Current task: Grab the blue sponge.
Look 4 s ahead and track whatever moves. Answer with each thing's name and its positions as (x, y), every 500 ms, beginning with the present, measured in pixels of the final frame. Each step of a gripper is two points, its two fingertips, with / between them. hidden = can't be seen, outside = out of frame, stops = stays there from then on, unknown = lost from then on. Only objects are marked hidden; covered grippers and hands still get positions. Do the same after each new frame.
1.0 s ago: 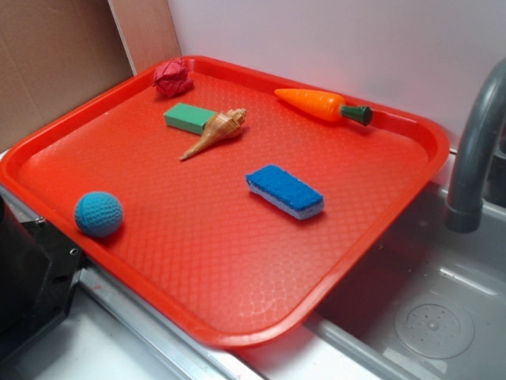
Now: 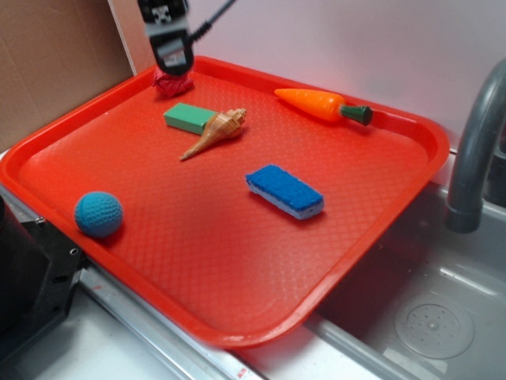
blue sponge: (285, 192) (285, 192) (285, 192) (285, 192) (285, 192) (290, 192) (264, 161) (142, 85) (69, 40)
robot's right gripper: (183, 37)/(190, 75) (204, 42)/(204, 82) (231, 60)/(224, 100) (309, 131)/(267, 173) (308, 162)/(265, 200) (328, 198)/(290, 229) (289, 169)/(264, 193) (138, 57)/(130, 83) (114, 45)/(135, 62)

